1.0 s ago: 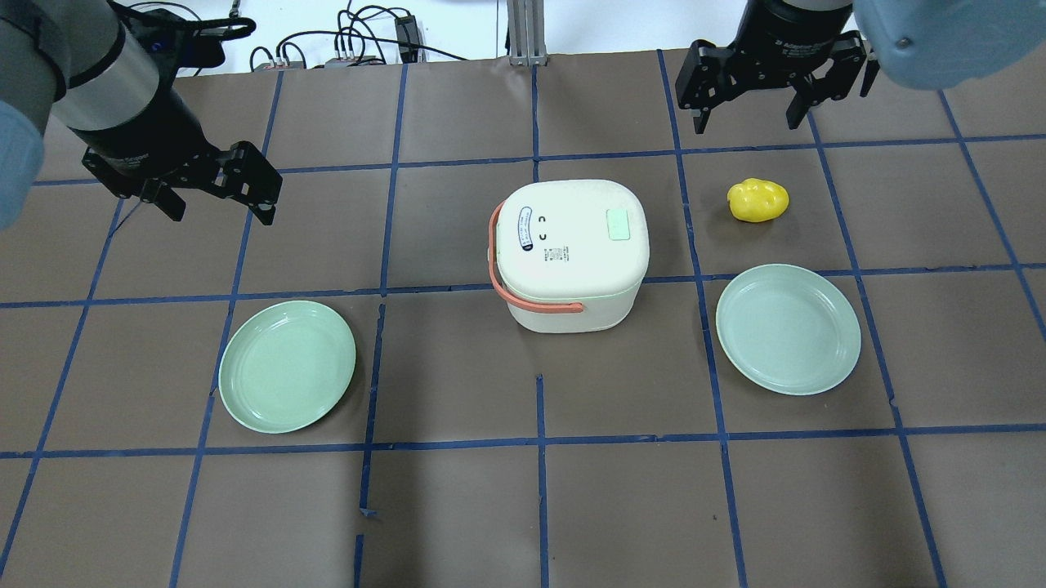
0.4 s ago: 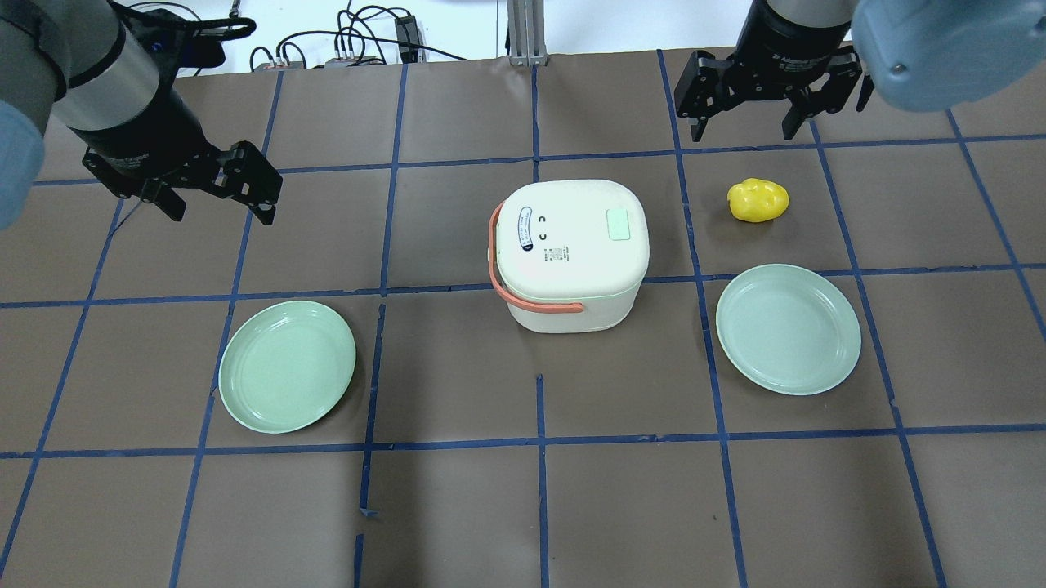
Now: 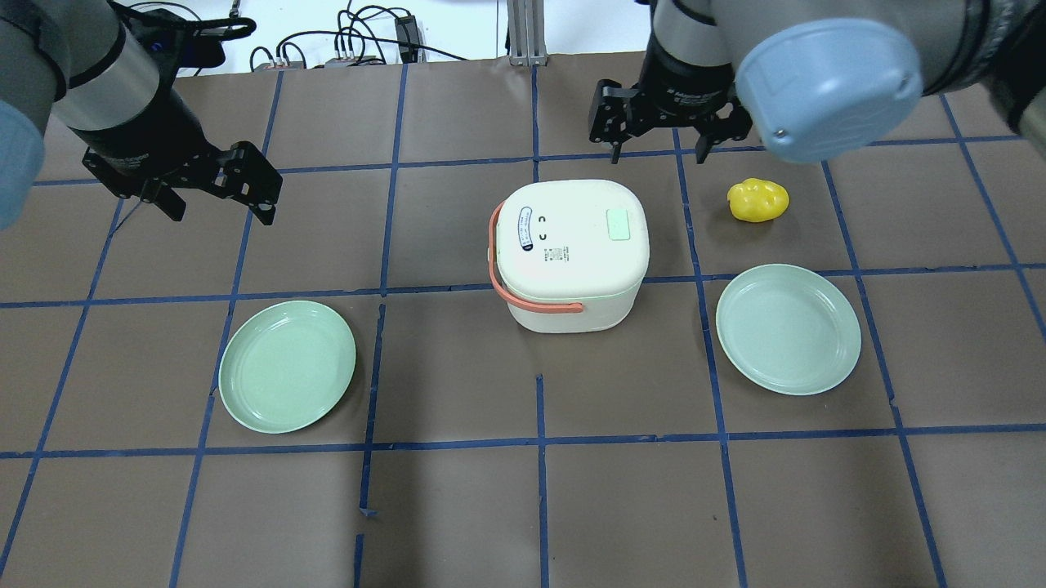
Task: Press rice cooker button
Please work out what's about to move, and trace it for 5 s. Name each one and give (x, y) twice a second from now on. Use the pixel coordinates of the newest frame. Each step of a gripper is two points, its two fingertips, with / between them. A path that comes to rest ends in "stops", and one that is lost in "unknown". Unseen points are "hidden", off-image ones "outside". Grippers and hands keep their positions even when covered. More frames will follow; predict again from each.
robot's right gripper: (619, 156)/(700, 155) (595, 206)/(632, 205) (625, 207)/(625, 207) (629, 214)/(630, 214) (623, 221)/(624, 221) (619, 224)/(620, 224) (621, 224)/(621, 224) (621, 225)/(621, 225) (622, 226)/(623, 226) (626, 162)/(660, 162) (687, 107)/(776, 98)

